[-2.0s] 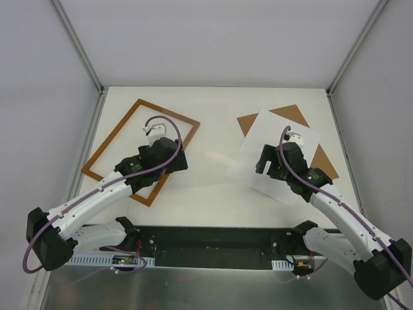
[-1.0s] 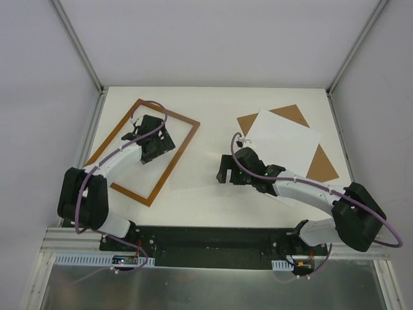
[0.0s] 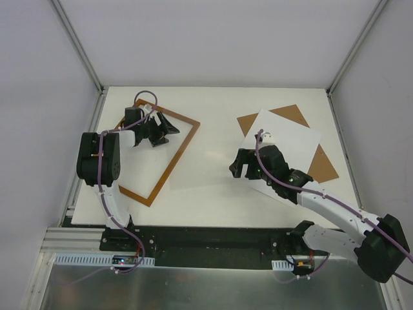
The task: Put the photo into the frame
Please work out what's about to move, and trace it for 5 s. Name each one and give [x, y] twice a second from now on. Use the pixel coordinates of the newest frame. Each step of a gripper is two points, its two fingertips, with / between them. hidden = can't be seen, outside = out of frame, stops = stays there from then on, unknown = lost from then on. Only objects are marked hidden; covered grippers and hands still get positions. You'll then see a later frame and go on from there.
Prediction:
clear plastic pane: [203, 146] [203, 146] [206, 139] [205, 130] [203, 120] [203, 115] [202, 113] [202, 111] [202, 109] [206, 114] [213, 122]
robot's left gripper: [169, 139]/[179, 130] [176, 137]/[179, 133] [178, 122]/[178, 122] [181, 93]/[181, 93] [180, 94]/[180, 94] [178, 90]/[179, 90] [178, 88]/[178, 88] [178, 85]/[178, 84] [175, 79]/[175, 79] [175, 80]/[175, 79] [176, 89]/[176, 88]
robot's right gripper: [231, 167]/[250, 167] [232, 168]/[251, 168] [238, 159]/[257, 160] [245, 122]/[260, 124] [243, 117]/[253, 116] [239, 113]/[245, 113] [239, 116]/[243, 116] [234, 116]/[236, 117] [234, 117]/[233, 119] [235, 125]/[233, 126] [234, 125]/[233, 125]

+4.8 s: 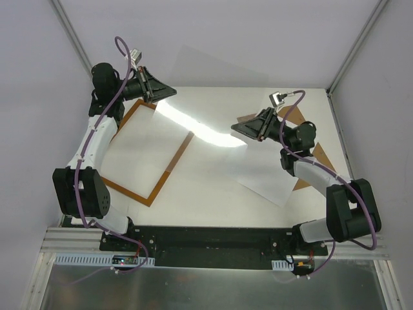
wooden picture frame: [143, 149] [143, 149] [143, 149] [143, 149] [142, 148] [147, 146] [176, 120] [215, 122] [227, 128] [226, 133] [222, 136]
clear plastic pane: [210, 120] [217, 126] [244, 129] [263, 128] [267, 129] [272, 132] [277, 133] [282, 132] stops
robot's left gripper: [176, 89]/[176, 89] [172, 95]/[175, 87] [160, 123]/[175, 120] [164, 149]/[179, 152] [171, 157]/[181, 159] [179, 156]/[182, 156] [199, 97]/[202, 96] [225, 92]/[226, 89] [229, 93]/[229, 90] [229, 101]/[228, 98] [225, 107]/[225, 104]
robot's right gripper: [234, 124]/[232, 125] [236, 129]/[236, 129] [276, 130]/[276, 130] [288, 124]/[288, 124] [292, 124]/[292, 124] [295, 129]/[295, 129] [300, 129]/[300, 129] [306, 127]/[306, 127] stops

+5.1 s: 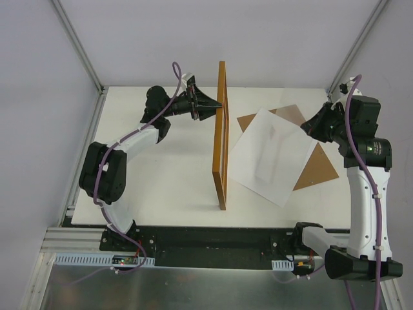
wooden picture frame: [221, 137] [206, 140] [195, 143] [192, 148] [192, 147] [207, 135] [219, 141] [219, 148] [216, 152] stops
clear plastic pane: [283, 134] [281, 135] [279, 137] [279, 138] [281, 136] [291, 136] [297, 137] [291, 138] [255, 137] [226, 141] [217, 143]
robot's left gripper: [222, 108]/[221, 104] [208, 113]/[208, 105] [185, 122]/[189, 116] [173, 136]/[176, 134] [175, 134]/[178, 132] [187, 122]/[188, 120] [200, 131]/[201, 129] [190, 144]/[198, 133] [157, 147]/[173, 138] [144, 158]/[164, 150] [147, 167]/[166, 159]
robot's right gripper: [304, 126]/[304, 126] [301, 126]/[301, 126] [296, 126]/[296, 126] [294, 128]/[294, 128] [297, 124]/[297, 124] [308, 119]/[308, 119] [317, 119]/[317, 119] [314, 119]/[314, 119] [275, 114]/[275, 114] [245, 119]/[245, 119] [237, 121]/[237, 121]

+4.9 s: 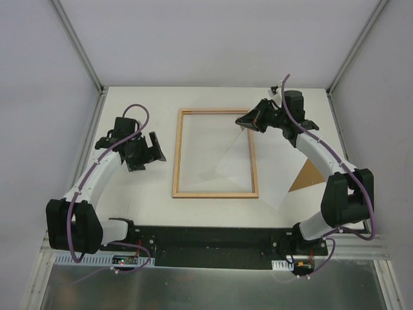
clear plastic pane: [217, 143] [215, 144] [214, 147] [215, 149] [214, 150] stops
robot's left gripper: [146, 167]/[165, 159] [155, 166]/[169, 154] [165, 157]/[177, 146] [169, 155]/[179, 146] stops
robot's right gripper: [237, 121]/[237, 121] [234, 122]/[234, 122] [233, 125]/[233, 125] [233, 131]/[233, 131] [231, 130]/[231, 130] [229, 132]/[229, 132] [229, 134]/[229, 134] [229, 134]/[229, 134] [228, 132]/[228, 132] [226, 129]/[226, 129] [226, 127]/[226, 127]

